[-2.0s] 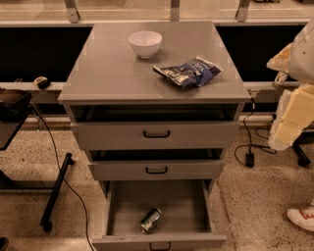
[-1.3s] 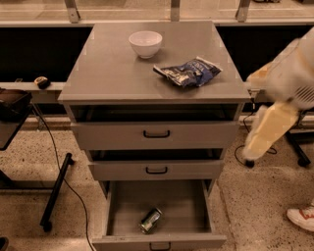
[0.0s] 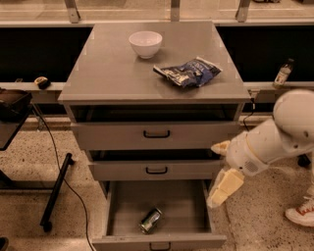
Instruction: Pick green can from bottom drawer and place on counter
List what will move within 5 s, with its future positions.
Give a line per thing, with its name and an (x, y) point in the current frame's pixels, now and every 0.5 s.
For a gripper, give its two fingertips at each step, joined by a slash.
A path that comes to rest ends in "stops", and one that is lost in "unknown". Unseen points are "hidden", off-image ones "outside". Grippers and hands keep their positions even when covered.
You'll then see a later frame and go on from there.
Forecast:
robot gripper: (210, 204)/(212, 148) (217, 215)/(208, 159) (219, 219)/(205, 162) (206, 220)/(199, 166) (193, 223)/(193, 172) (190, 225)/(188, 173) (175, 232)/(176, 184) (173, 234)/(175, 188) (171, 235)/(174, 192) (166, 233)/(173, 196) (160, 233)/(169, 196)

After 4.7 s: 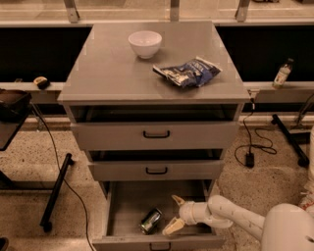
robot gripper: (164, 233)/(172, 197) (158, 232)/(167, 196) (154, 231)/(161, 195) (150, 230)/(155, 194) (149, 230)/(152, 195) (148, 230)/(150, 199) (147, 229)/(148, 202) (146, 228)/(147, 205) (146, 227)/(147, 208) stops

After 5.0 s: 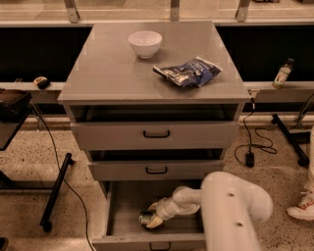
green can: (153, 217) (150, 208) (159, 200) (169, 194) (173, 187) (181, 172) (190, 144) (192, 115) (185, 108) (176, 106) (163, 92)
robot gripper: (148, 226)/(149, 209) (147, 218)/(147, 198) (156, 212)/(156, 189) (165, 207)/(166, 182) (169, 200)/(170, 175) (176, 187)/(178, 160) (184, 160)/(186, 131) (186, 132)/(187, 101) (183, 125)/(180, 94) (177, 123)/(170, 93) (165, 110)/(154, 78)

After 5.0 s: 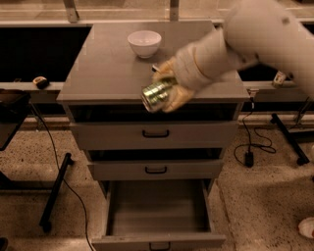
green can: (163, 92) (129, 88) (112, 94) (115, 90) (114, 85) (112, 80) (109, 75) (113, 74) (115, 76) (116, 74) (117, 73)
robot gripper: (165, 110)/(154, 78) (136, 103)/(119, 74) (117, 107)/(103, 80) (115, 104)/(106, 78) (112, 99)/(107, 74) (109, 93)/(106, 69) (106, 88)/(105, 65) (109, 86)/(110, 63) (111, 87)/(112, 65) (112, 85)/(113, 63) (113, 93)/(119, 53)

